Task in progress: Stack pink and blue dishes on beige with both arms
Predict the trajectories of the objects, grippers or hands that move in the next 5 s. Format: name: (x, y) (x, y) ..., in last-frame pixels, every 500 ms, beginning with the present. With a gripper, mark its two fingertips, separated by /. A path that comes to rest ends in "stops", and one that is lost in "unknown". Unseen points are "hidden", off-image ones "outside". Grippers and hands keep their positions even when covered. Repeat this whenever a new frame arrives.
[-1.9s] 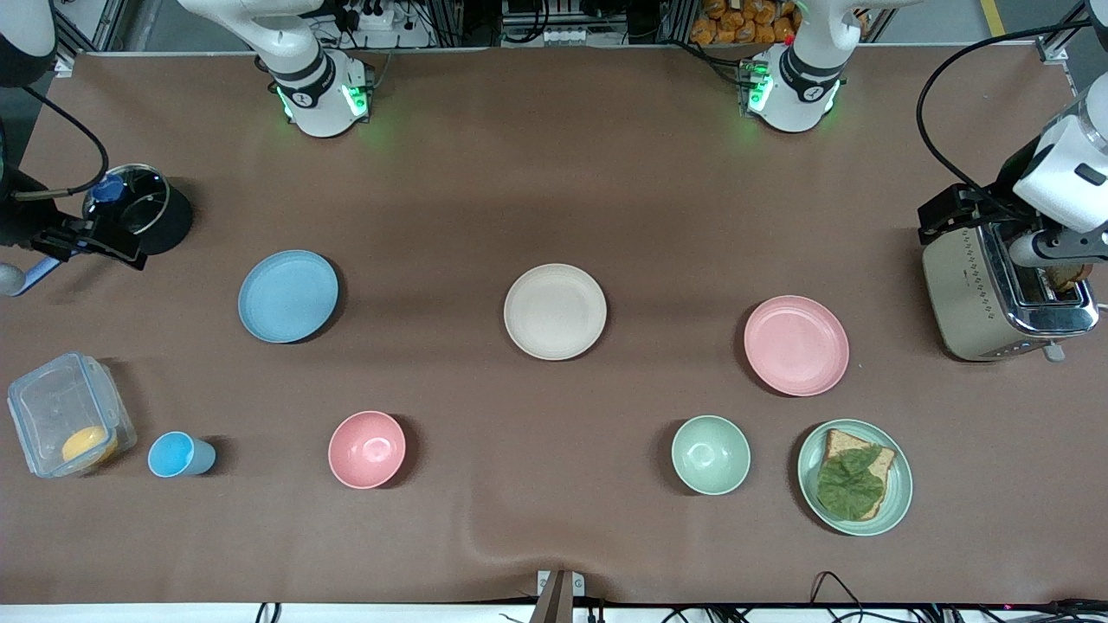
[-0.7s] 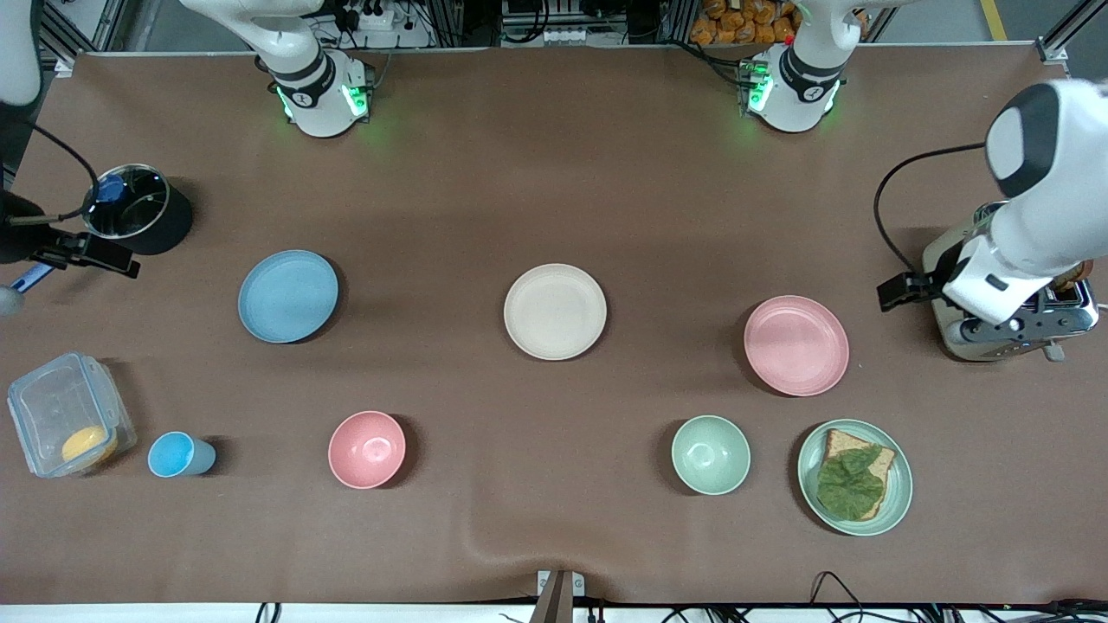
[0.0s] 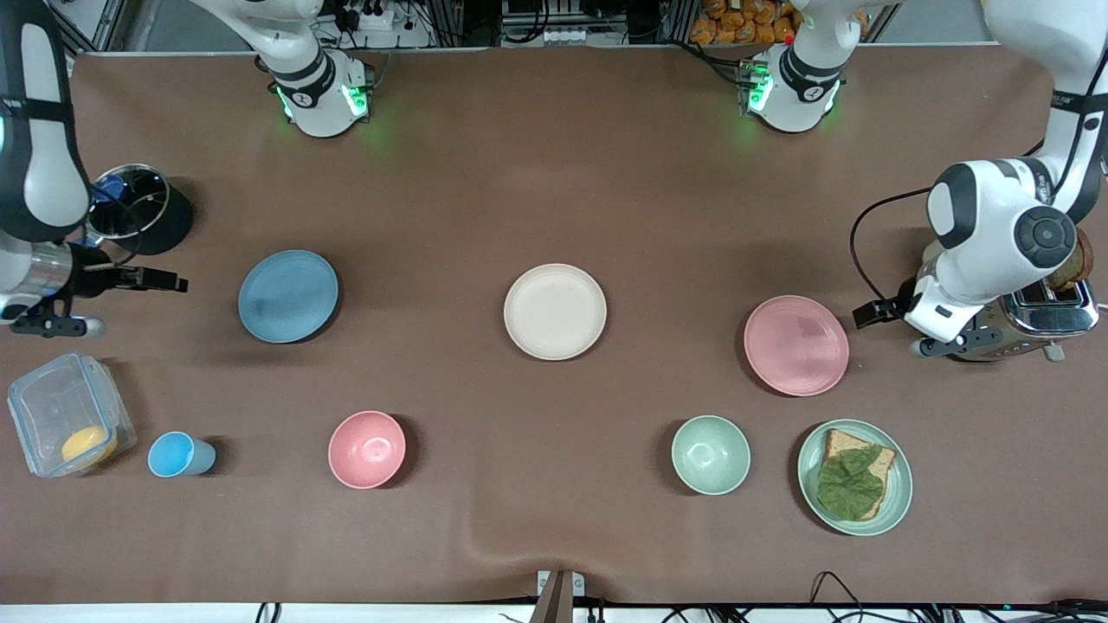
pink plate: (796, 344) (796, 344) (796, 344) (780, 347) (763, 349) (671, 325) (585, 304) (562, 304) (558, 308) stops
blue plate: (287, 296) (287, 296) (287, 296) (292, 296) (296, 296) (287, 300) (289, 305) (309, 306) (337, 304) (374, 299) (419, 297)
robot's left gripper: (858, 325)/(904, 316) (831, 336)/(871, 325) (825, 338)/(861, 328) (828, 336)/(835, 334) (805, 336)/(807, 335) (729, 316)/(731, 315) (625, 287)/(627, 287) (606, 297)/(608, 297) (604, 297)/(606, 297) (598, 297)/(600, 297) (586, 307)/(614, 304)
robot's right gripper: (142, 285)/(185, 286) (189, 290)/(228, 288) (221, 299)/(257, 296) (246, 298)/(260, 297) (253, 293)/(254, 293) (238, 299)/(240, 298) (241, 302)/(243, 302) (246, 302)/(248, 302) (289, 301)/(291, 301) (319, 297)/(321, 297) (351, 291)/(353, 291)

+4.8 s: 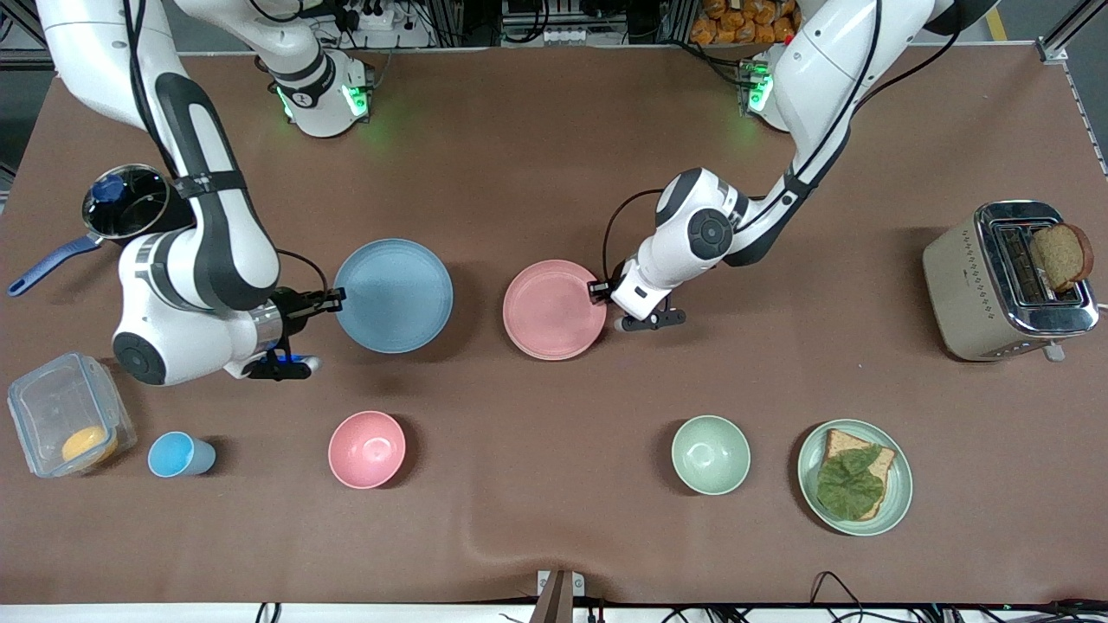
blue plate: (393, 296) (446, 298) (499, 301) (544, 303) (552, 307) stops
robot's left gripper: (593, 299)/(606, 297) (608, 319)/(649, 313) (750, 319)/(803, 309) (840, 292)/(904, 282) (860, 269)/(928, 258) (890, 266)/(961, 256) (899, 260)/(970, 252) (910, 258)/(983, 251) (917, 253)/(991, 247) (916, 242)/(989, 236) (928, 212)/(1003, 206)
robot's right gripper: (339, 292)/(342, 292) (372, 287)/(374, 287) (459, 282)/(461, 282) (498, 292)/(500, 292) (502, 293)/(513, 294) (457, 308)/(496, 314) (311, 334)/(351, 341) (219, 334)/(268, 339) (112, 274)/(173, 281) (61, 243)/(123, 253) (73, 245)/(135, 253)

